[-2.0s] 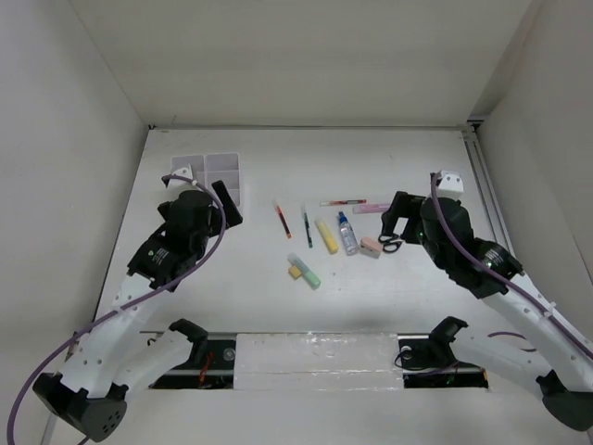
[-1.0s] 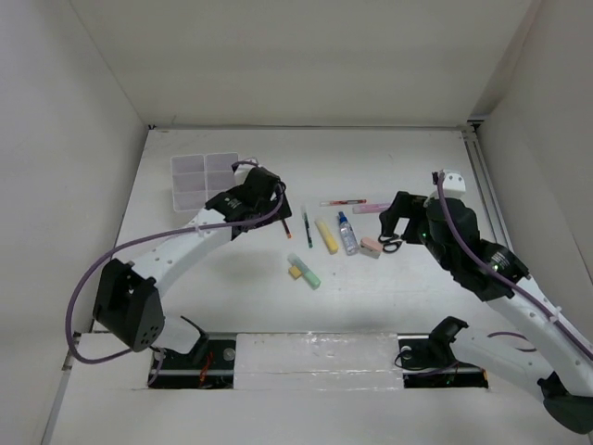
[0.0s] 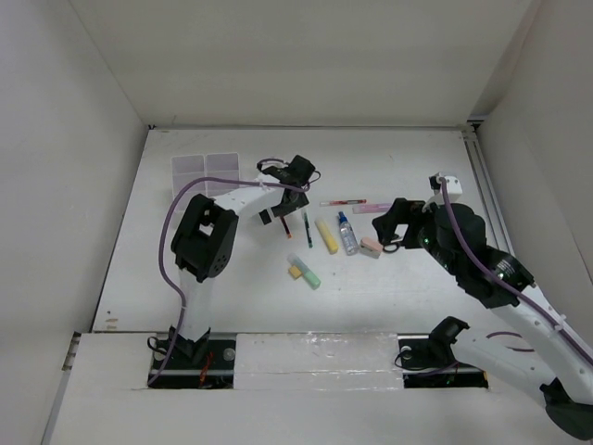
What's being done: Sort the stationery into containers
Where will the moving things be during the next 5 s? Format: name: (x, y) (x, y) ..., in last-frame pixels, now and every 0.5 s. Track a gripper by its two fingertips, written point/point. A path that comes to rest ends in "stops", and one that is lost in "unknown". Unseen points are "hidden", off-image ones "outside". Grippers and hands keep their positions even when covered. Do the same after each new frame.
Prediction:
robot's left gripper: (268, 219)/(293, 208) (270, 221)/(285, 213) (278, 216)/(280, 215) (280, 207)/(282, 206) (229, 126)/(231, 125) (171, 130)/(173, 128) (186, 127)/(188, 126) (202, 134)/(203, 133) (212, 145)/(214, 144) (213, 151)/(214, 150) (214, 153)/(216, 151)
robot's right gripper: (375, 219)/(407, 219) (374, 220)/(406, 220) (375, 220)/(407, 219) (376, 220)/(408, 219) (372, 219)/(404, 217) (365, 224)/(394, 220) (360, 227)/(389, 223) (359, 225)/(388, 222) (362, 224)/(391, 221) stops

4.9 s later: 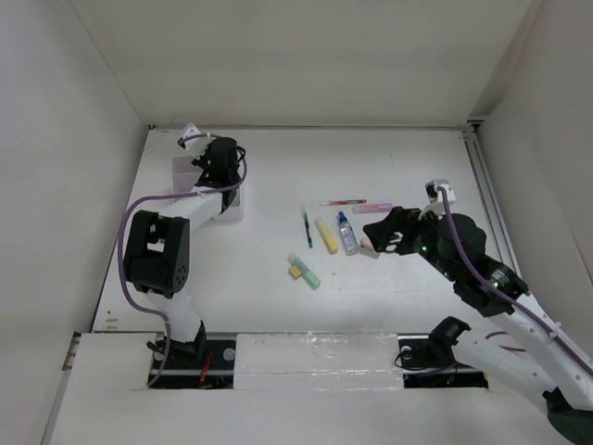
green pen: (307, 226) (307, 226) (307, 226) (307, 226) (307, 226) (307, 226) (306, 226) (301, 223) (296, 219) hidden hidden
robot's left gripper: (214, 153)/(215, 151) (218, 158)/(226, 151) (206, 147)/(232, 122) (281, 183)/(313, 171) (293, 216)/(321, 209) (295, 220)/(316, 214) (296, 222)/(307, 219) (300, 219)/(302, 219) (287, 174)/(289, 174) (213, 136)/(214, 134) (194, 139)/(195, 137)
robot's right gripper: (365, 225)/(393, 223) (365, 226)/(393, 223) (350, 229)/(380, 227) (379, 210)/(412, 214) (398, 210)/(431, 215) (396, 216)/(428, 221) (395, 217)/(427, 221) (396, 218)/(428, 222) (394, 218)/(426, 221) (390, 218)/(421, 219) (377, 221)/(408, 220)

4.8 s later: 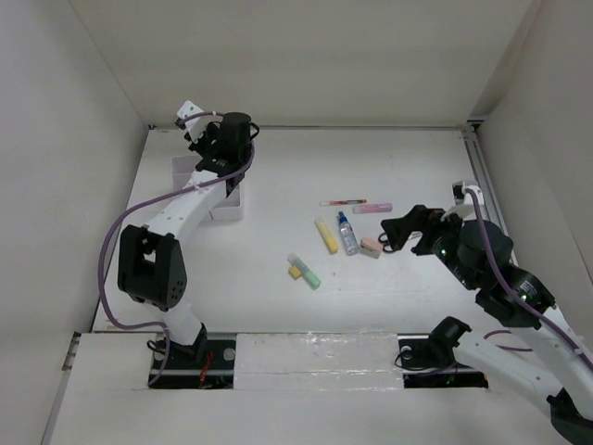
robot's left gripper: (194, 139)/(196, 138) (198, 138)/(200, 136) (205, 142)/(207, 140) (209, 151)/(210, 149) (207, 164)/(219, 147) (246, 104)/(281, 95) (328, 169)/(350, 191) (322, 170)/(345, 189) (271, 128)/(304, 117) (233, 163)/(268, 148) (224, 188)/(260, 180)
robot's right gripper: (383, 220)/(414, 219) (373, 219)/(404, 218) (371, 219)/(403, 217) (372, 219)/(403, 217) (372, 222)/(402, 221) (381, 218)/(412, 217) (407, 220)/(438, 216) (391, 229)/(421, 223) (360, 174)/(392, 170) (344, 169)/(363, 152) (351, 198)/(366, 181)

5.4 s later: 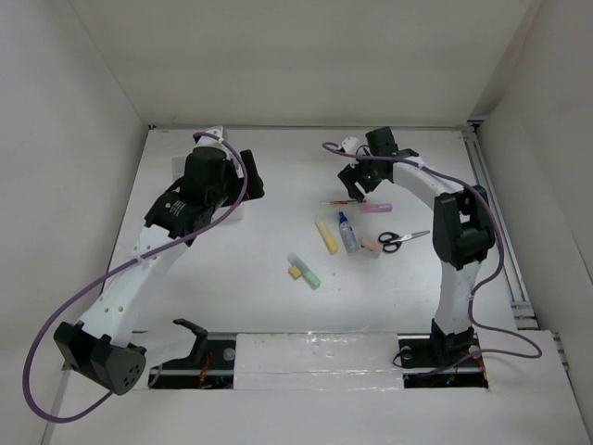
red pen with clear cap: (343, 202) (343, 202) (343, 202) (343, 202) (343, 201) (338, 194) (326, 182) (315, 170) (292, 173) (278, 175) (246, 159)
robot's left gripper: (225, 188)/(261, 182) (225, 188)/(262, 182) (225, 188)/(262, 182) (225, 188)/(262, 182) (225, 188)/(262, 182) (225, 186)/(262, 180) (224, 186)/(261, 180) (244, 174)/(276, 165) (266, 163)/(293, 155) (278, 163)/(282, 163) (246, 139)/(249, 138)
robot's right gripper: (350, 197)/(363, 182) (349, 202)/(361, 188) (349, 204)/(360, 190) (351, 206)/(361, 195) (352, 205)/(361, 195) (355, 202)/(358, 199) (352, 198)/(352, 198) (342, 171)/(342, 171) (292, 197)/(292, 197) (285, 198)/(285, 198) (298, 209)/(318, 196)

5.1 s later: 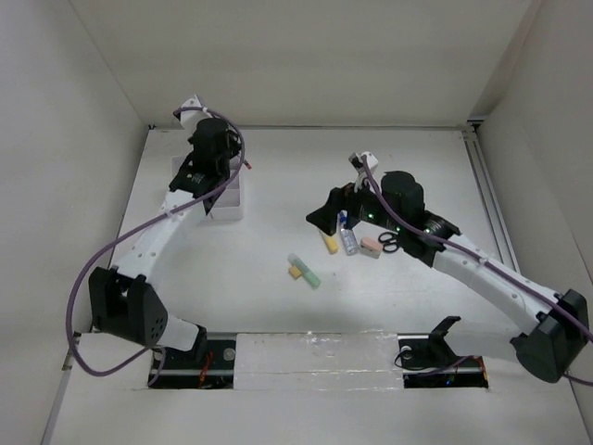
red pen with clear cap: (236, 153) hidden hidden hidden hidden hidden hidden hidden hidden (221, 167) hidden
yellow highlighter: (326, 235) (326, 235) (326, 235) (326, 235) (326, 235) (326, 235) (326, 235) (326, 235) (326, 235) (325, 239) (303, 227)
robot's left gripper: (225, 136)/(228, 134) (200, 132)/(203, 130) (202, 130)/(204, 128) (207, 143)/(209, 141) (206, 157)/(217, 146) (201, 123)/(228, 99) (199, 165)/(229, 143) (193, 190)/(228, 176) (198, 194)/(233, 182) (224, 199)/(254, 187) (258, 203)/(278, 193)
robot's right gripper: (307, 217)/(327, 203) (333, 236)/(353, 218) (335, 243)/(354, 224) (335, 247)/(355, 227) (336, 247)/(357, 227) (332, 236)/(357, 226) (314, 235)/(339, 227) (314, 249)/(336, 241) (321, 245)/(330, 241) (325, 246)/(331, 244) (297, 235)/(303, 232)

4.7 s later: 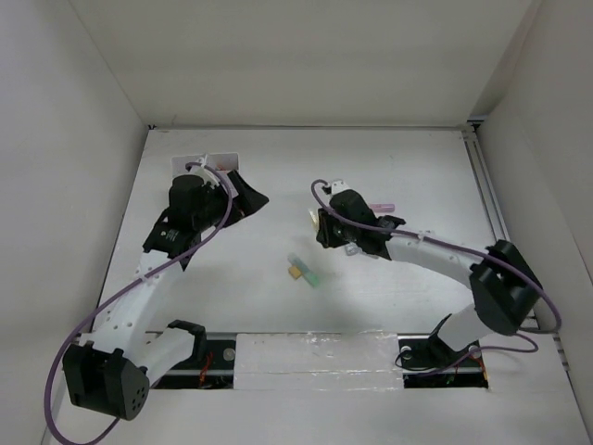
yellow highlighter: (318, 226) (294, 227) (278, 223) (272, 217) (234, 169) (186, 157) (180, 158) hidden hidden hidden (190, 170)
robot's left gripper: (241, 210)/(267, 198) (262, 204)/(280, 195) (269, 206)/(277, 201) (272, 201)/(274, 200) (233, 155)/(236, 153) (158, 139)/(161, 136) (156, 145)/(158, 142) (162, 155)/(164, 151) (164, 162)/(170, 151) (163, 159)/(182, 130) (166, 154)/(193, 127)
robot's right gripper: (318, 238)/(325, 236) (293, 238)/(299, 235) (277, 231)/(283, 228) (263, 230)/(287, 218) (292, 233)/(320, 220) (315, 237)/(342, 223) (315, 240)/(343, 226) (315, 240)/(343, 226) (315, 241)/(342, 227) (313, 253)/(340, 239) (314, 276)/(339, 262)

